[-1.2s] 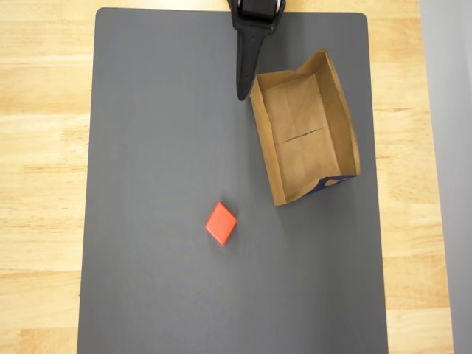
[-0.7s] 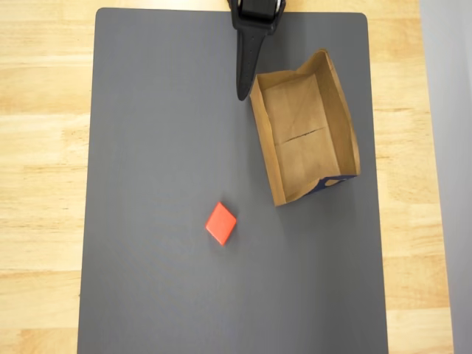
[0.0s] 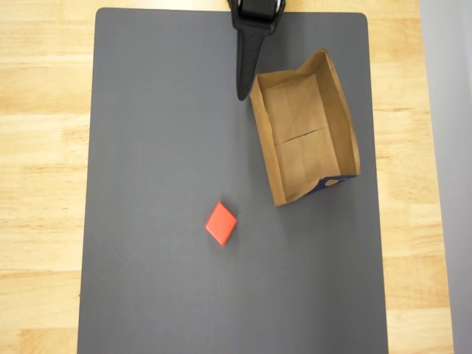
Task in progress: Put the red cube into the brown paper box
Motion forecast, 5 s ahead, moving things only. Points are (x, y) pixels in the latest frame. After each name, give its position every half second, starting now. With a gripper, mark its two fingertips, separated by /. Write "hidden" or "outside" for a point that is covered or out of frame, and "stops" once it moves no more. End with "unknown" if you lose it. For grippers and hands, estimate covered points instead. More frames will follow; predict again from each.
black robot gripper: (241, 97)/(242, 100) (241, 97)/(242, 100) (241, 97)/(242, 100) (241, 97)/(242, 100) (241, 97)/(242, 100) (241, 97)/(242, 100) (231, 96)/(235, 107) (215, 96)/(224, 120) (196, 105)/(210, 143) (194, 153)/(212, 198) (209, 191)/(229, 240)

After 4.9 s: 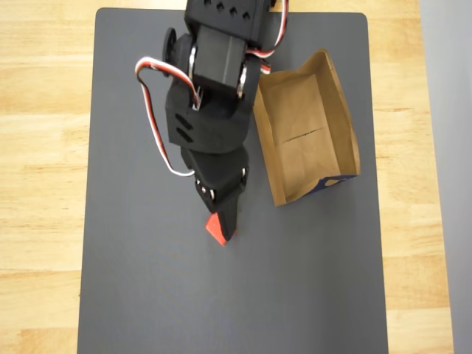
red cube: (221, 223) (221, 223) (221, 223) hidden (252, 201) (296, 142) (316, 144) (327, 164) (332, 173) stops
brown paper box: (305, 130) (305, 130) (305, 130) (305, 130) (305, 130) (305, 130) (307, 135) (308, 142) stops
black robot gripper: (208, 189)/(228, 240) (211, 198)/(232, 244) (213, 207)/(236, 248) (214, 210)/(232, 239) (239, 196)/(259, 225) (285, 135)/(313, 159) (286, 122)/(310, 139) (277, 124)/(291, 134) (269, 118)/(278, 125) (263, 108)/(268, 113) (257, 98)/(259, 101)

